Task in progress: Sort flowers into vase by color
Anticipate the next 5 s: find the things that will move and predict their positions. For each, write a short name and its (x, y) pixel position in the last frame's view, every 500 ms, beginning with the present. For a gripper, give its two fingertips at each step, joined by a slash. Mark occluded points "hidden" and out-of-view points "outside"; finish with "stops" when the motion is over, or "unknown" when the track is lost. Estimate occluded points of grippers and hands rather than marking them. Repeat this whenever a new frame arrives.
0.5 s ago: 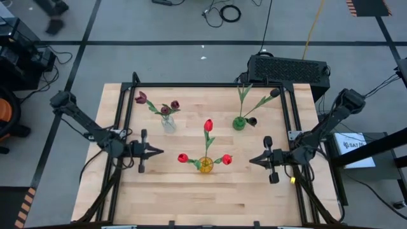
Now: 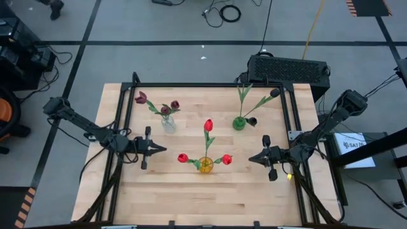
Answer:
robot's left gripper: (166, 150)/(166, 150) (166, 149)/(166, 149) (165, 148)/(165, 148) (161, 145)/(161, 145) (158, 142)/(158, 142) (157, 138)/(157, 139) (156, 137)/(156, 137) (157, 138)/(157, 138) (157, 139)/(157, 139) (156, 142)/(156, 142) (157, 144)/(157, 145)
robot's right gripper: (249, 160)/(249, 160) (250, 160)/(250, 160) (250, 160)/(250, 160) (251, 158)/(251, 158) (255, 155)/(255, 155) (259, 152)/(259, 152) (260, 149)/(260, 149) (257, 143)/(257, 143) stops

